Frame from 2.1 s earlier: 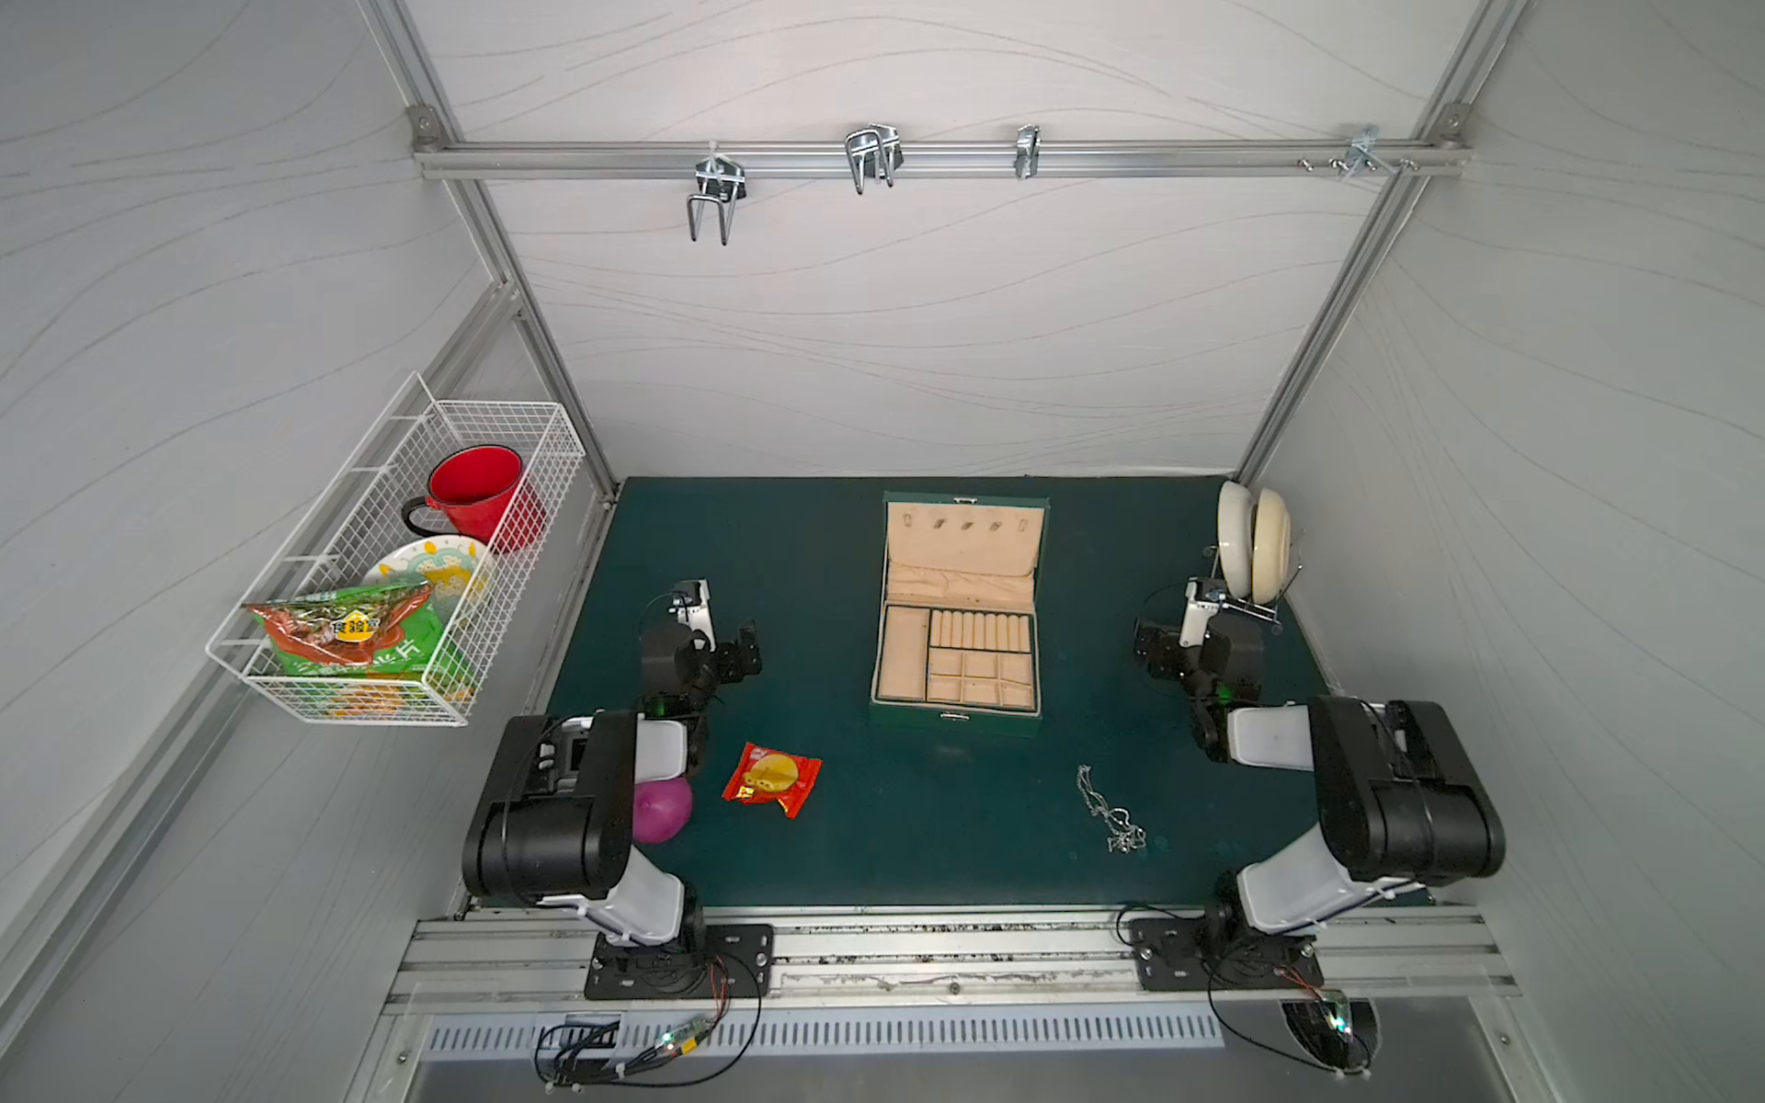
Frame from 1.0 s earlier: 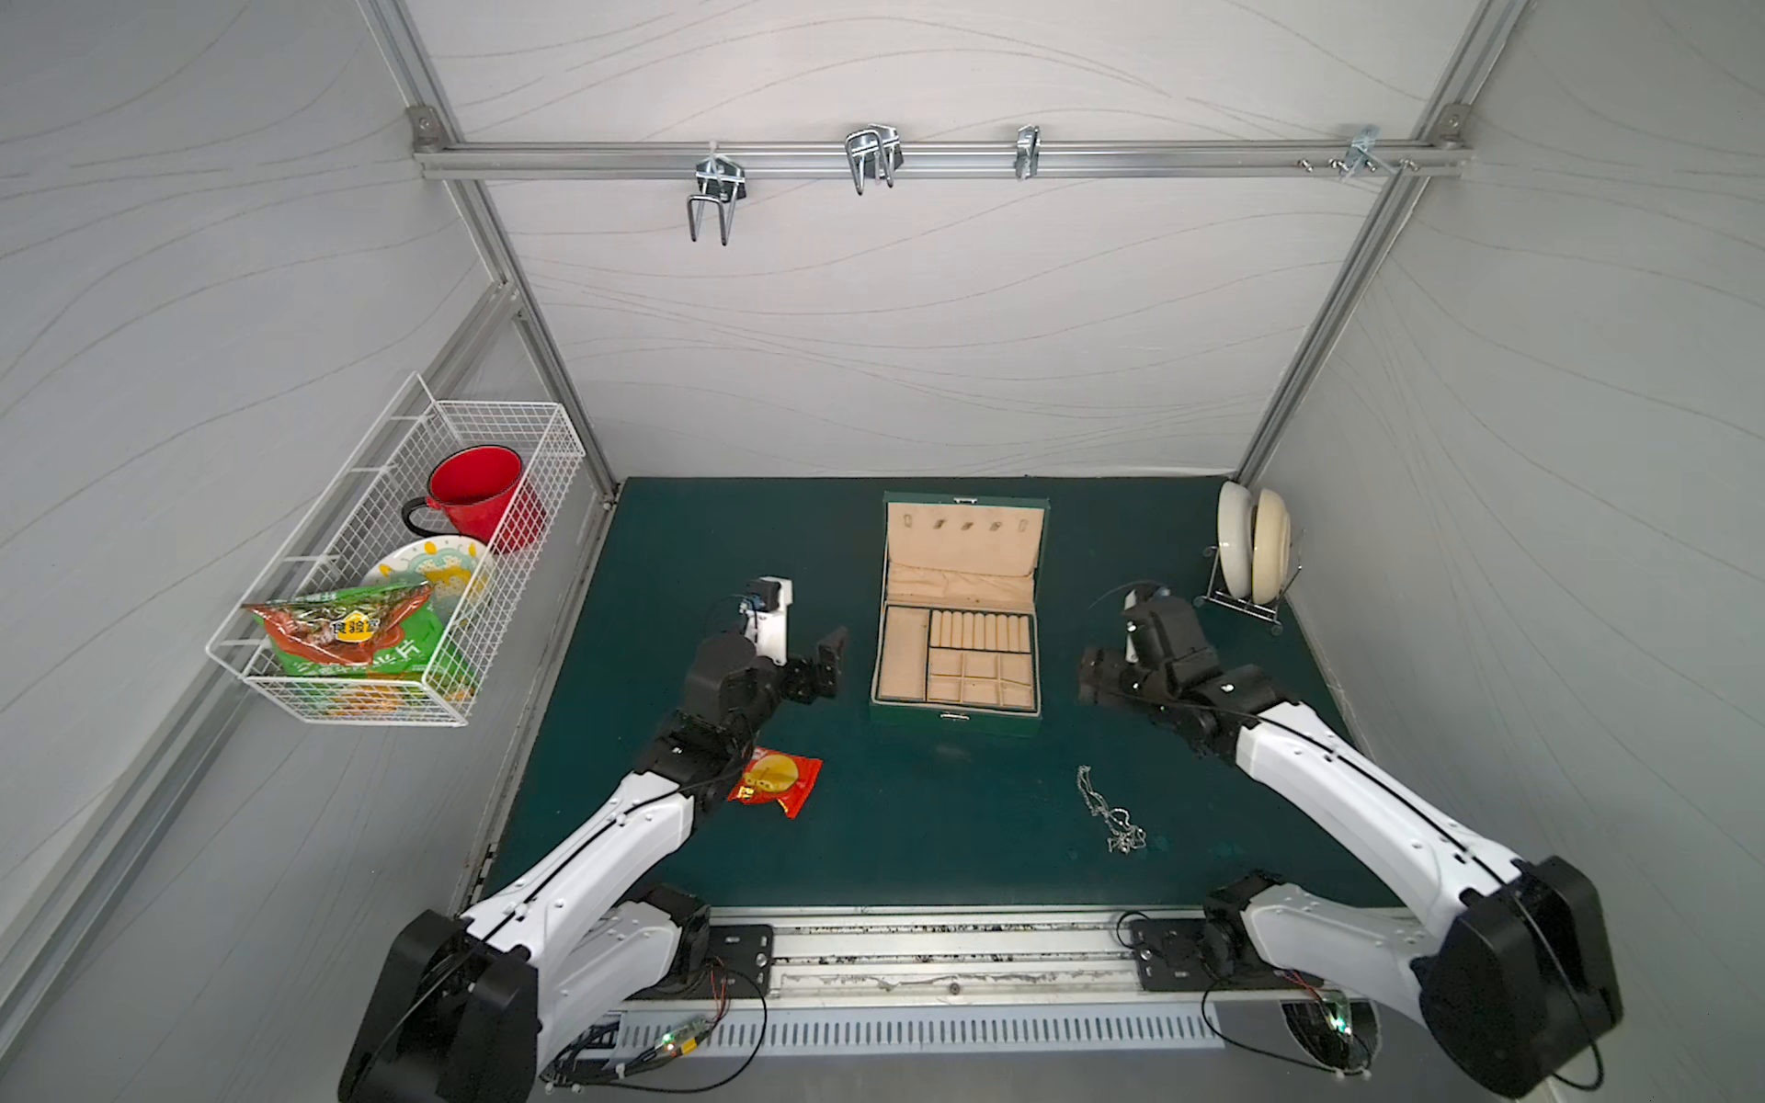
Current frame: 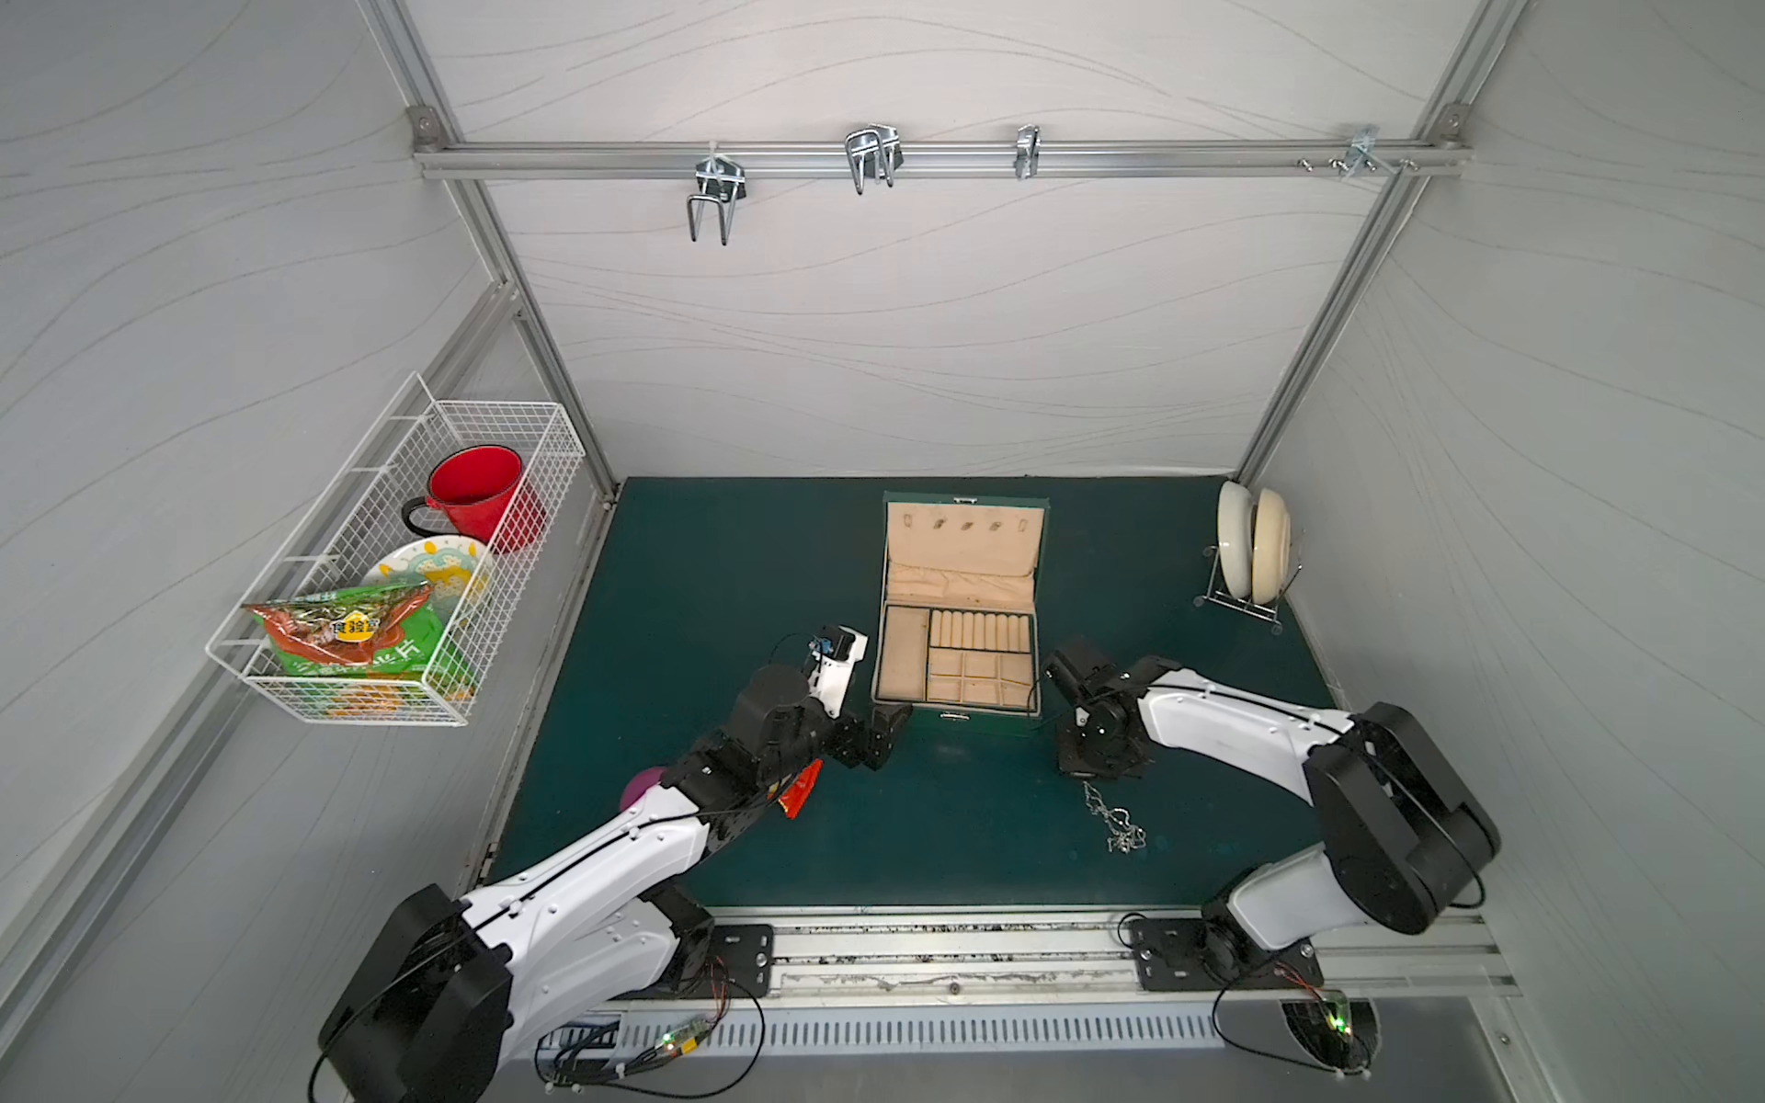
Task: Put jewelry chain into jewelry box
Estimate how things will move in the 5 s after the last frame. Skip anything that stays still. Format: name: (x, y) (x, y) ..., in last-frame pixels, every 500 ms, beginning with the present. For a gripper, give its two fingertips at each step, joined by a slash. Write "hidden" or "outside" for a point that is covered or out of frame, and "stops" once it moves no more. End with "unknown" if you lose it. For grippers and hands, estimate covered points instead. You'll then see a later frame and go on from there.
silver jewelry chain: (1111, 813) (1094, 782) (1077, 751) (1079, 734) (1094, 727) (1100, 722) (1087, 718) (1056, 721) (1019, 744) (946, 811) (962, 809)
left gripper: (885, 761)/(907, 709) (960, 776)/(987, 734) (1035, 791)/(1066, 759) (1074, 799)/(1101, 775) (1091, 803)/(1108, 783) (1092, 802)/(1097, 784) (1063, 783)/(1051, 763) (1024, 767)/(1009, 744) (1006, 775)/(996, 754) (1004, 778)/(987, 772) (1016, 787)/(1000, 780)
right gripper: (1078, 778)/(1062, 764) (1089, 752)/(1077, 739) (1099, 727)/(1092, 713) (1107, 706)/(1102, 691) (1113, 687)/(1110, 671) (1123, 677)/(1121, 660) (1137, 686)/(1137, 670) (1113, 712)/(1113, 698) (1075, 732)/(1074, 716) (1059, 750)/(1054, 725) (1051, 756)/(1047, 729)

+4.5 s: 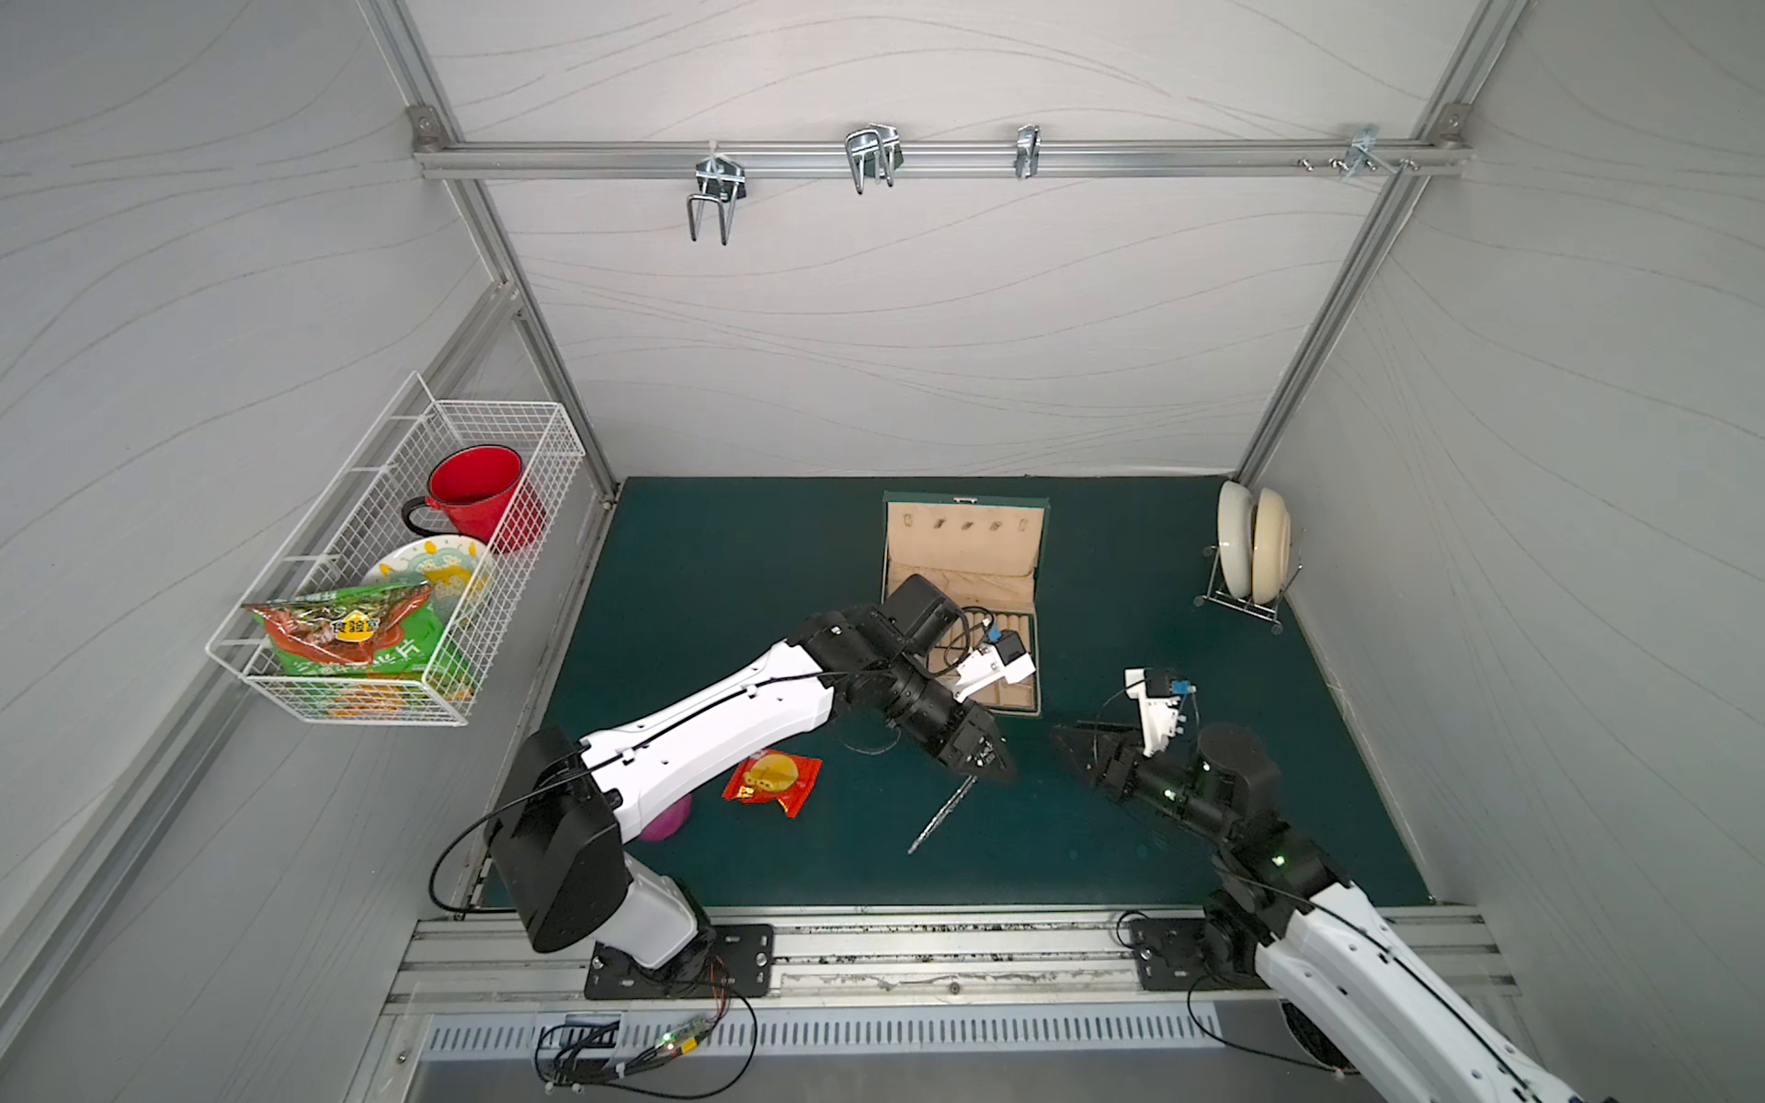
silver jewelry chain: (946, 811) (962, 809) (977, 807) (993, 801) (1005, 782) (1018, 763) (1023, 747) (1021, 733) (1020, 720) (1005, 696) (992, 688)
left gripper: (1004, 778)/(987, 772) (1016, 787)/(1000, 780) (1027, 797)/(1013, 788) (1035, 805)/(1023, 793) (1027, 803)/(1021, 788) (1018, 801)/(1019, 782) (993, 767)/(1002, 746) (957, 713)/(977, 689) (921, 659)/(952, 631) (933, 607)/(963, 579) (946, 578)/(974, 555)
right gripper: (1059, 750)/(1054, 725) (1051, 756)/(1047, 729) (1043, 762)/(1040, 733) (1037, 766)/(1034, 737) (1036, 765)/(1035, 741) (1035, 764)/(1036, 746) (1032, 746)/(1032, 729) (1029, 716)/(1025, 698) (1026, 687)/(1018, 667) (1017, 671)/(1009, 656) (1007, 661)/(998, 649)

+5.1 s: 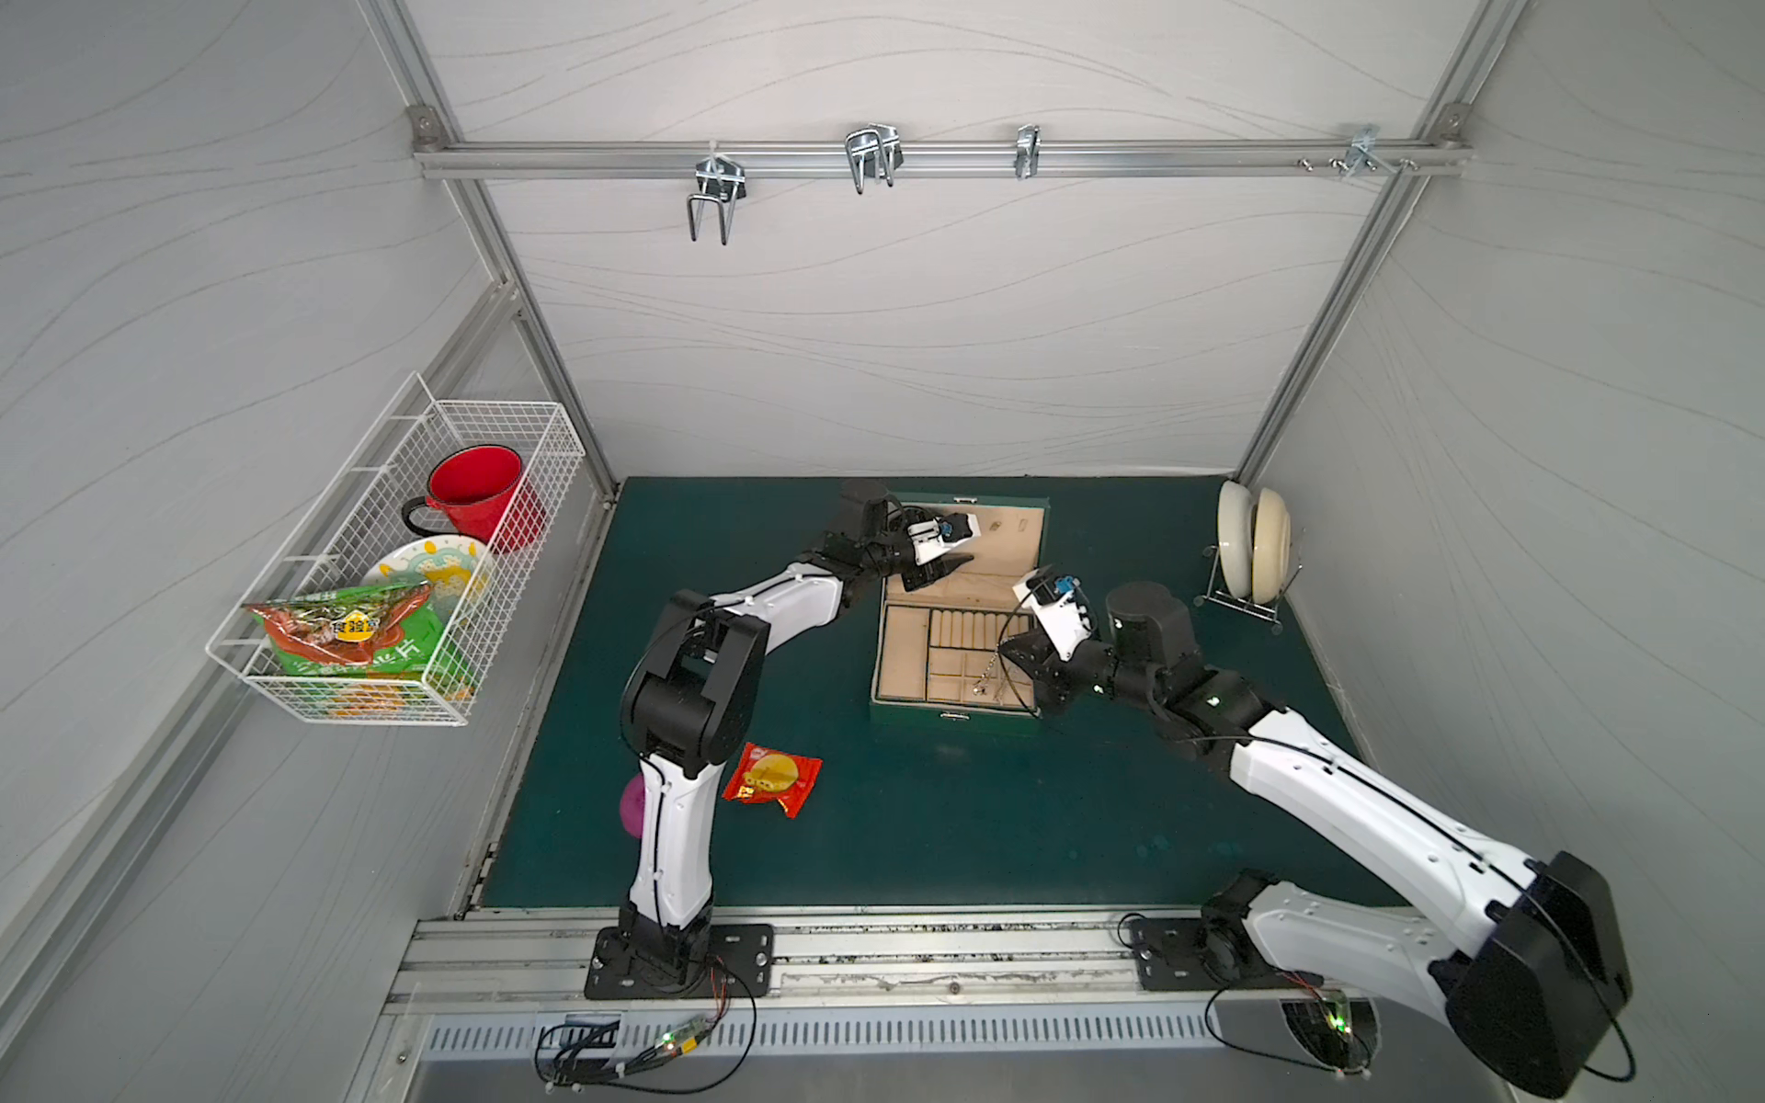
silver jewelry chain: (990, 687) (990, 685) (990, 684) (990, 684) (986, 673) (960, 646) (954, 624) (954, 604) (954, 585) (957, 574) (954, 563)
left gripper: (946, 579)/(974, 557) (946, 567)/(974, 545) (944, 567)/(959, 549) (937, 603)/(945, 589) (939, 599)/(963, 579) (898, 607)/(931, 582) (890, 612)/(920, 587) stops
right gripper: (1007, 659)/(998, 648) (1005, 659)/(996, 648) (1002, 661)/(994, 650) (1005, 662)/(997, 651) (1004, 649)/(996, 638) (980, 619)/(971, 608) (969, 599)/(961, 588) (963, 582)/(956, 571) (957, 565)/(952, 554) (962, 557)/(957, 546) (960, 543)/(954, 532)

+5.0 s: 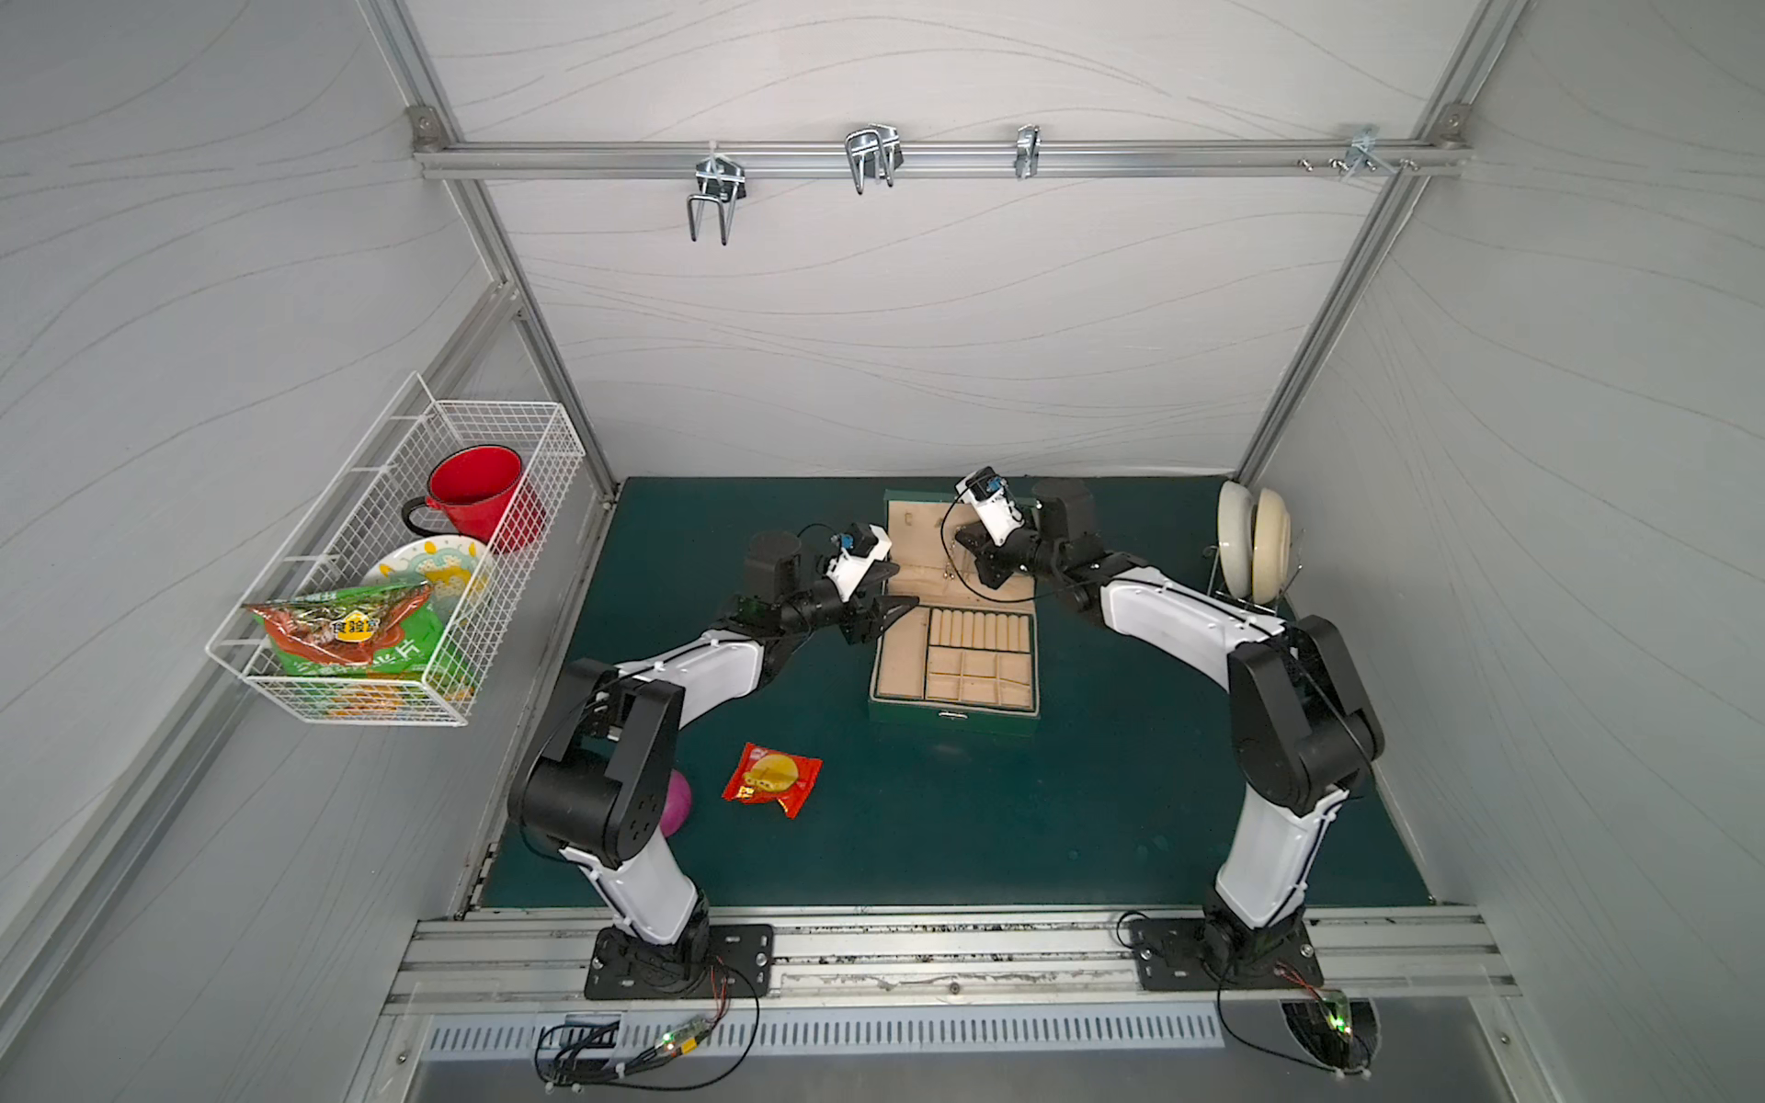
left gripper: (896, 620)/(918, 596) (910, 600)/(934, 575) (925, 584)/(949, 560) (943, 572)/(960, 555) (953, 559)/(964, 547) (950, 550)/(961, 537) stops

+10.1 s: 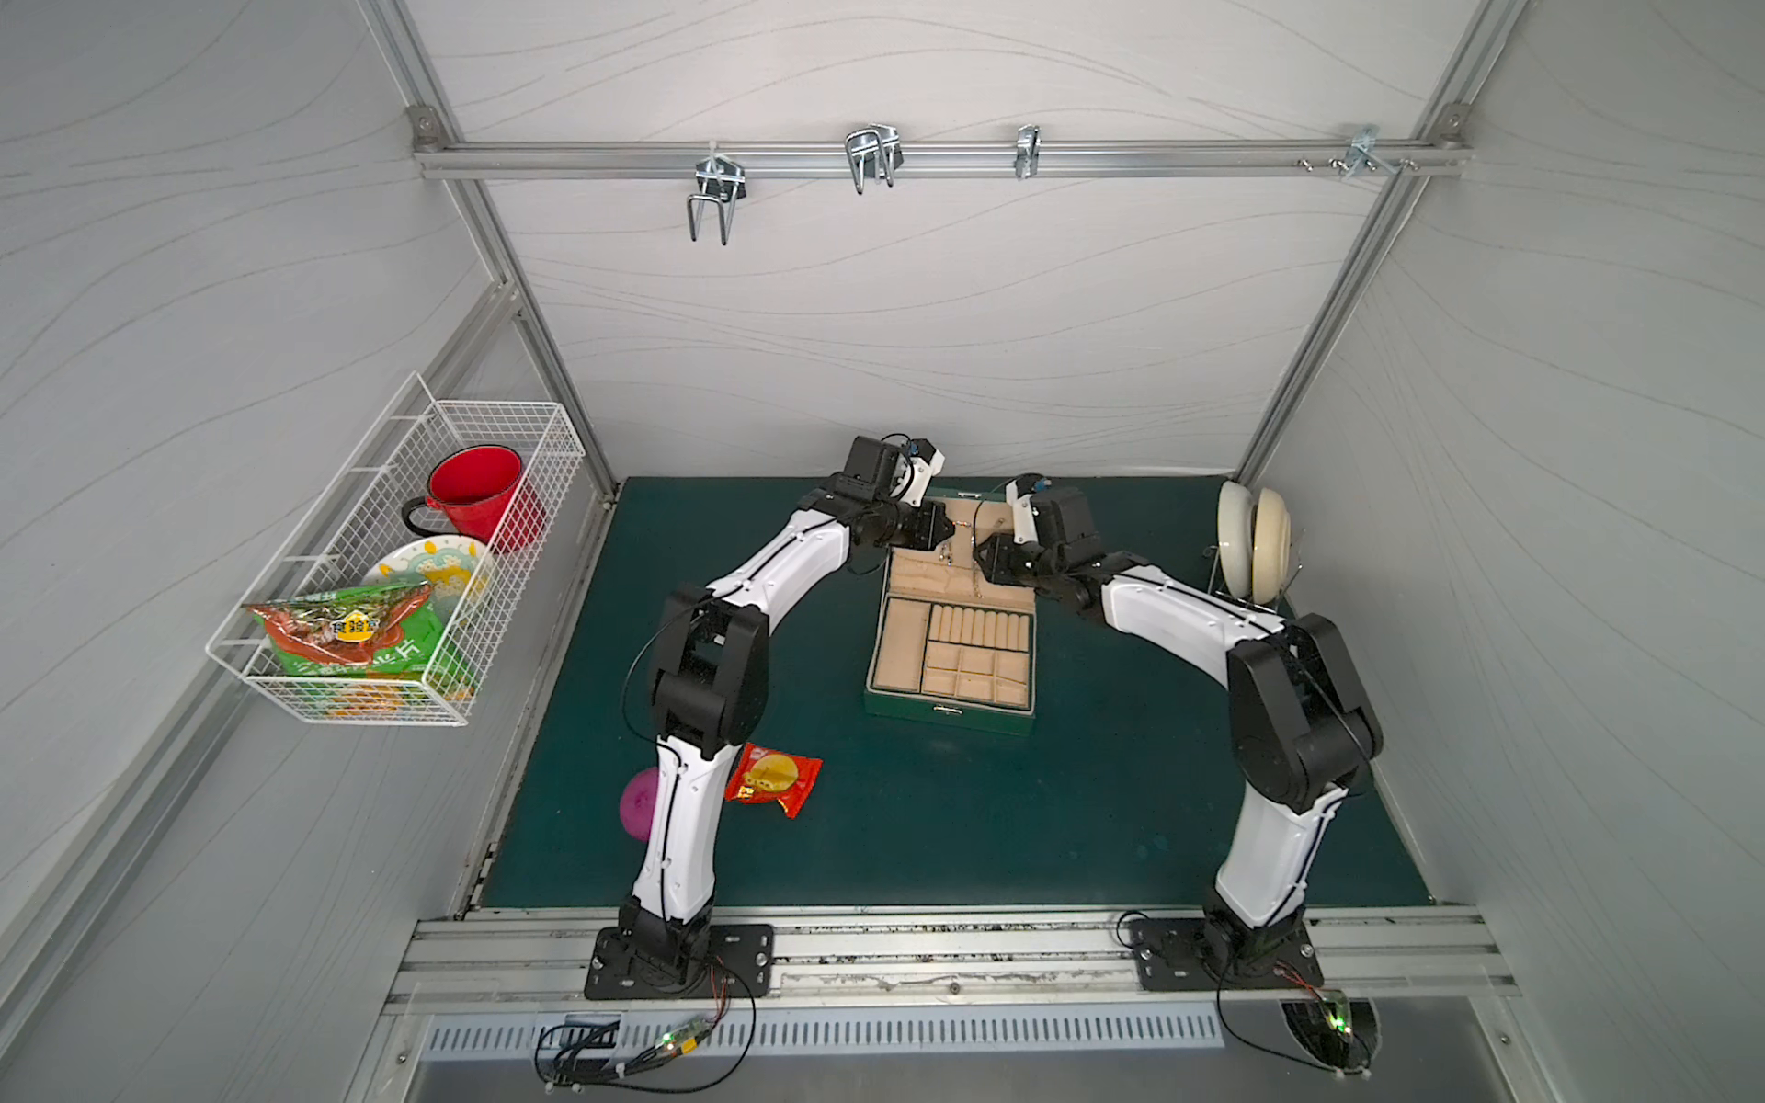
left gripper: (949, 540)/(954, 527) (946, 538)/(954, 524) (948, 542)/(956, 526) (942, 559)/(955, 538) (909, 611)/(924, 586) (887, 661)/(903, 635) (891, 692)/(905, 670) (895, 704)/(911, 679) (887, 718)/(900, 684) (877, 714)/(893, 670) (894, 646)/(922, 615)

